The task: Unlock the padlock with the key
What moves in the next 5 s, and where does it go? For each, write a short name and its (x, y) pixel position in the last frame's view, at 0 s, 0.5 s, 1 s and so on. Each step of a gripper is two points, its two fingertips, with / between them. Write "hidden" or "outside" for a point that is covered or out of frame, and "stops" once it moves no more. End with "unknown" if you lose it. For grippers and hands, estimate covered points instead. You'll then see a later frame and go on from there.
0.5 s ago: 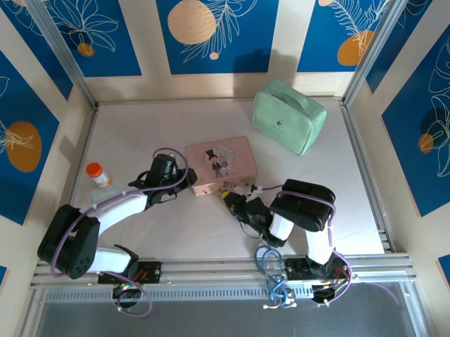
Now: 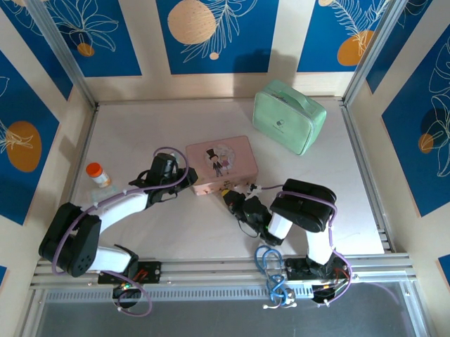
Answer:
small blue padlock with keys: (225, 187) (226, 186) (226, 185) (227, 184) (228, 194) (229, 205) (229, 216) (223, 214) (217, 213) stops
robot's left gripper: (187, 180)/(195, 176) (187, 179)/(195, 176) (187, 179)/(195, 175) (187, 178)/(194, 175) (186, 177)/(194, 174) (188, 170)/(195, 168) (168, 168)/(185, 163) (173, 195)/(189, 193) (172, 195)/(188, 192) (161, 181)/(184, 179) (130, 163)/(158, 163)
robot's right gripper: (226, 192)/(227, 192) (228, 193)/(228, 193) (228, 193)/(228, 193) (229, 188)/(229, 188) (236, 191)/(236, 191) (241, 197)/(242, 197) (231, 218)/(232, 218) (216, 218)/(217, 218) (219, 214)/(223, 216) (233, 205)/(243, 207) (283, 187)/(306, 190)

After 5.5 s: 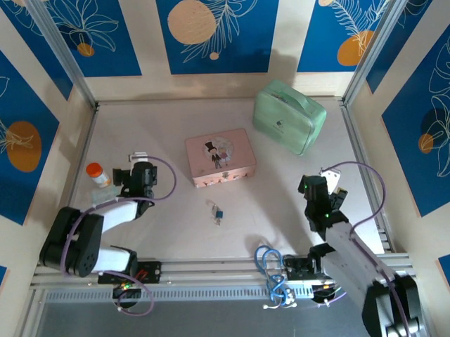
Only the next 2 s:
robot's left gripper: (120, 169)/(145, 167) (128, 160)/(153, 159) (130, 159)/(154, 158) (133, 158)/(157, 158) (134, 158)/(158, 159)
robot's right gripper: (313, 179)/(338, 189) (299, 165)/(323, 170) (288, 155)/(311, 156) stops

